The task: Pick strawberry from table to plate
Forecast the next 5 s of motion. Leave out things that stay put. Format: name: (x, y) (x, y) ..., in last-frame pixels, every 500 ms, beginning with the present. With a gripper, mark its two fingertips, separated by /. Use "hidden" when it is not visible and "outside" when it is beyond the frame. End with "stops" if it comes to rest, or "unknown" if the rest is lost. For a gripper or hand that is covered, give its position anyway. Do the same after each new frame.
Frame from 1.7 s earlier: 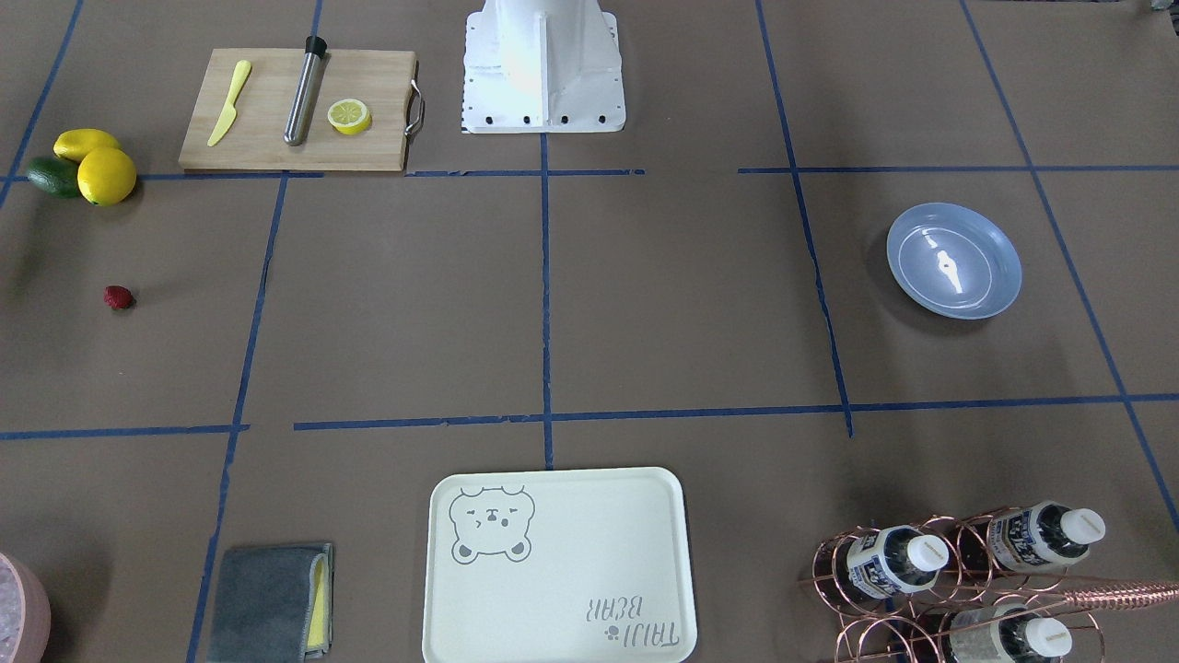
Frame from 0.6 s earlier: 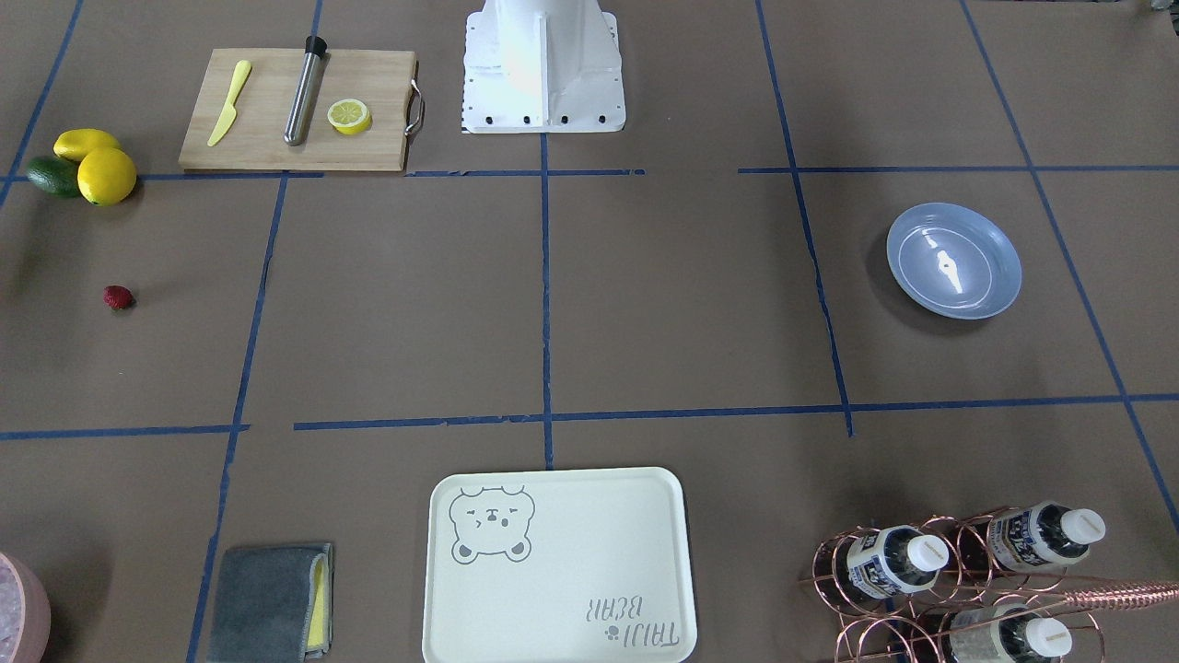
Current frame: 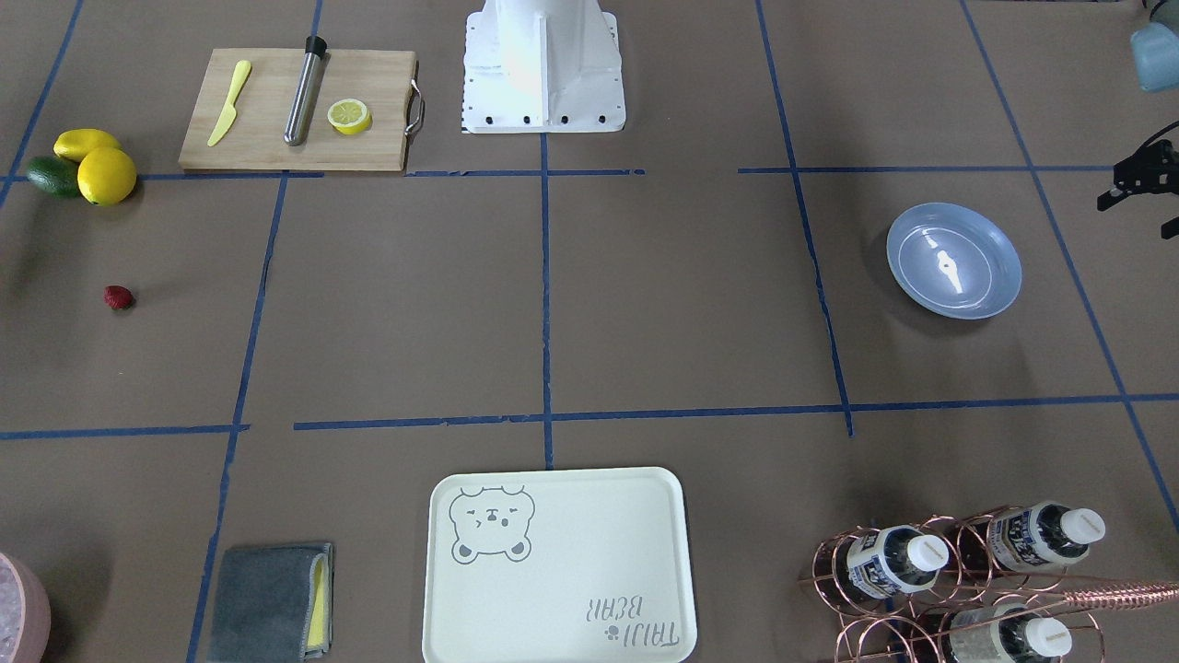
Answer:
blue plate: (954, 260) (954, 260) (954, 260) (954, 260) (953, 261) (951, 265) (904, 256) (833, 250) (729, 254) (625, 259) (552, 262)
robot's left gripper: (1162, 231)/(1102, 205) (1064, 258)/(1016, 236) (1041, 282)/(996, 267) (1040, 288)/(999, 275) (1029, 286)/(993, 275) (1009, 283)/(1001, 280) (966, 264)/(963, 263) (890, 248)/(888, 247) (711, 236)/(708, 235) (632, 252)/(629, 252) (615, 261)/(612, 261)

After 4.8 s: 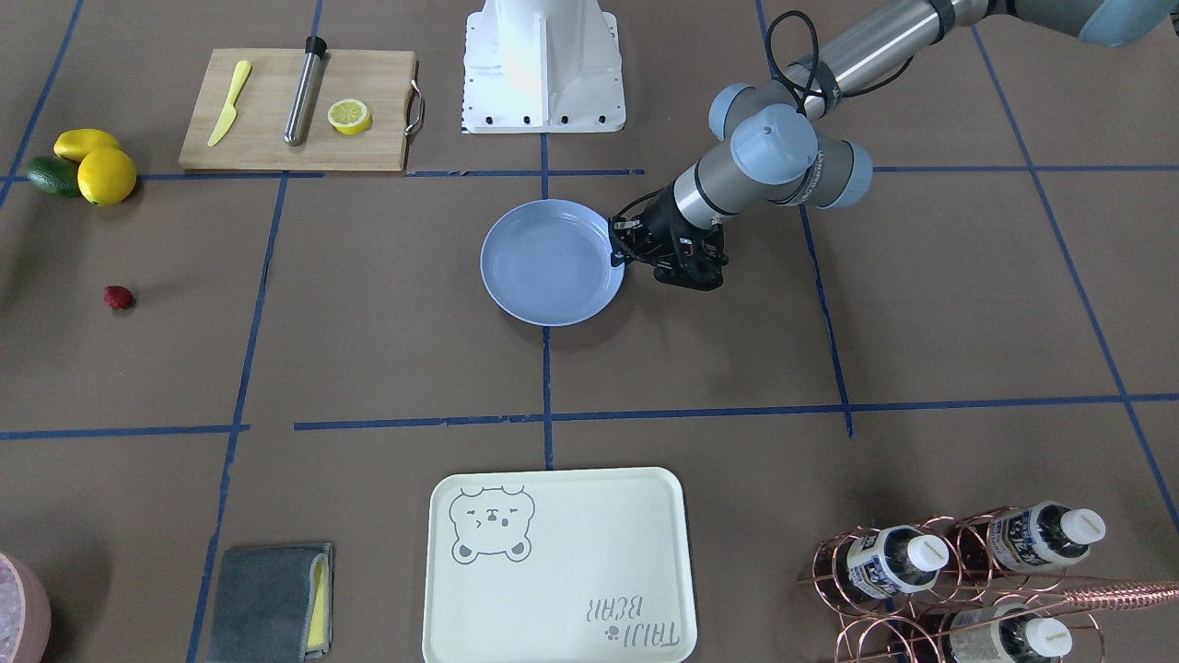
red strawberry: (118, 296) (118, 296) (118, 296) (118, 296) (118, 296) (118, 296) (118, 296) (118, 296) (118, 296) (180, 287) (300, 269)
robot's left gripper: (618, 260)/(615, 259) (611, 262)/(608, 261) (609, 263)/(606, 262) (619, 263)/(588, 256) (617, 237)/(575, 222) (638, 227)/(590, 207) (665, 219)/(614, 199) (665, 218)/(614, 201) (664, 217)/(613, 200) (661, 215)/(611, 199) (682, 210)/(632, 194)
robot's right gripper: outside outside outside outside outside (79, 256)/(10, 265) (143, 282)/(76, 290) (145, 296)/(82, 304) (141, 305)/(102, 310) (137, 296)/(114, 300) (257, 280)/(235, 282)

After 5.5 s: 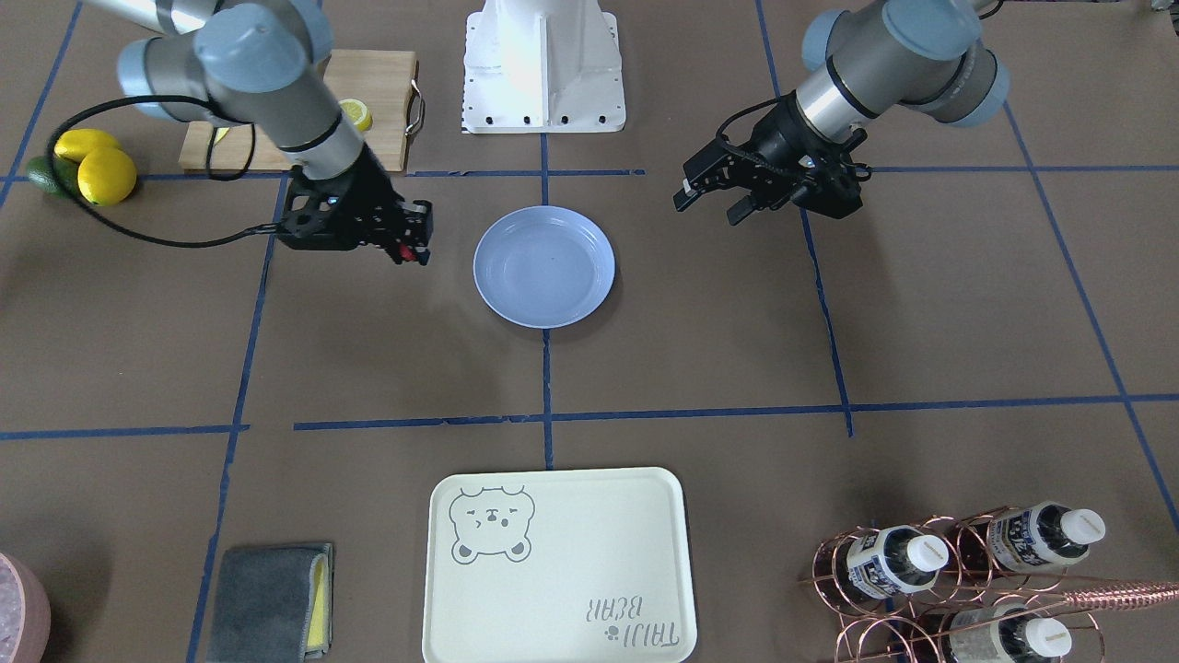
red strawberry: (409, 252) (471, 257) (532, 261) stops
robot's left gripper: (729, 220)/(680, 207) (746, 227)/(698, 216) (747, 229)/(699, 219) (747, 228)/(699, 219) (747, 228)/(699, 218) (747, 228)/(699, 218) (747, 226)/(698, 217) (755, 225)/(707, 214) (839, 232)/(788, 215) (1016, 234)/(955, 209) outside/(1132, 214)
robot's right gripper: (436, 258)/(415, 258) (541, 262)/(520, 259) (551, 273)/(530, 269) (547, 274)/(527, 270) (549, 274)/(529, 270) (550, 275)/(528, 271) (571, 272)/(514, 261) (551, 250)/(490, 240) (382, 221)/(313, 219) (150, 230)/(67, 238) outside

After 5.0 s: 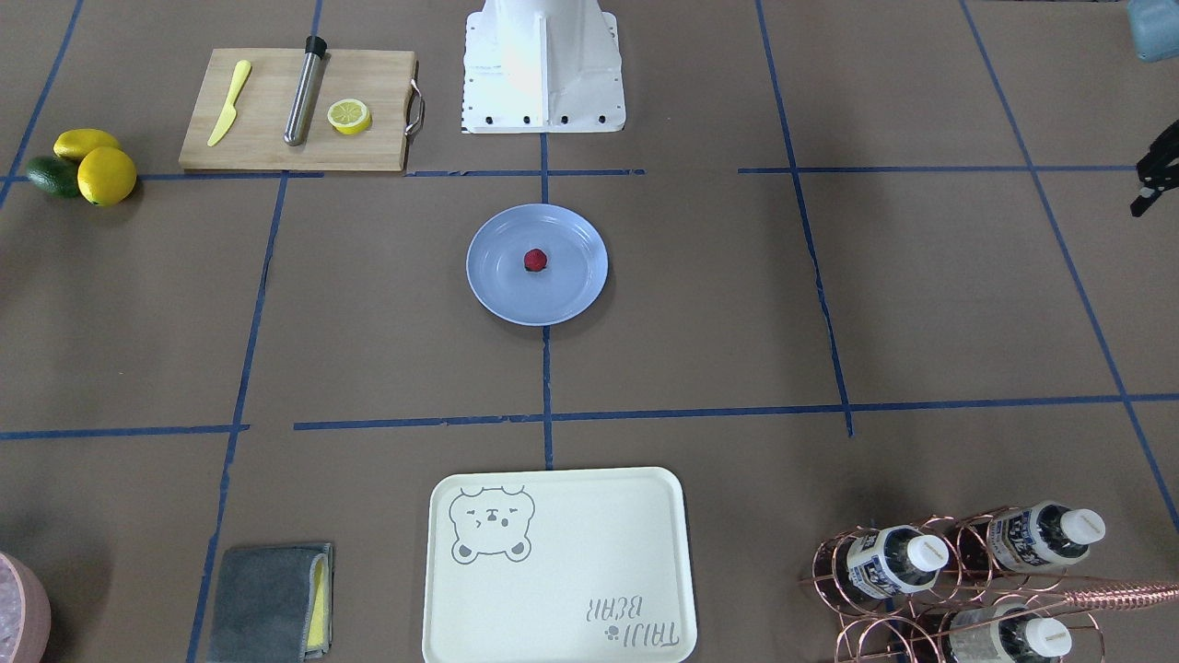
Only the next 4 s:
robot's left gripper: outside/(1132, 214) outside outside outside outside outside outside outside outside

